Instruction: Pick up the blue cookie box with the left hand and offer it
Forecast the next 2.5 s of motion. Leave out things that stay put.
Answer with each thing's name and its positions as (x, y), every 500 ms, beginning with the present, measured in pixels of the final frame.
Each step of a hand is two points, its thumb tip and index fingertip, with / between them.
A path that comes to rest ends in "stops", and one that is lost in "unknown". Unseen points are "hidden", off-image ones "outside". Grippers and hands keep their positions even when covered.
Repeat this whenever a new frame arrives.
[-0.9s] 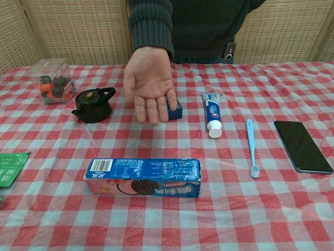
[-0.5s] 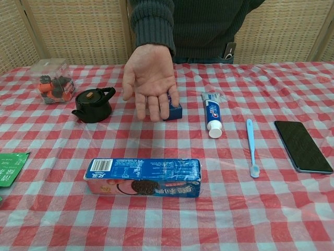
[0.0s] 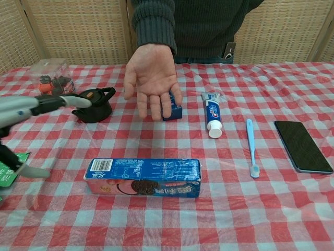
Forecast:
blue and pink cookie box: (143, 177) (143, 177) (133, 174) (105, 157) (91, 98) (123, 72)
five-fingered robot hand (left): (49, 174)/(90, 104) (115, 188)/(154, 128) (137, 189)/(164, 146) (113, 171)/(132, 140) (98, 116)/(119, 76) (135, 87)/(151, 50)
human hand (right): (127, 98)/(142, 117) (128, 99)/(144, 118) (129, 100)/(144, 117) (128, 101)/(142, 116) (124, 101)/(137, 115) (116, 97)/(129, 113)

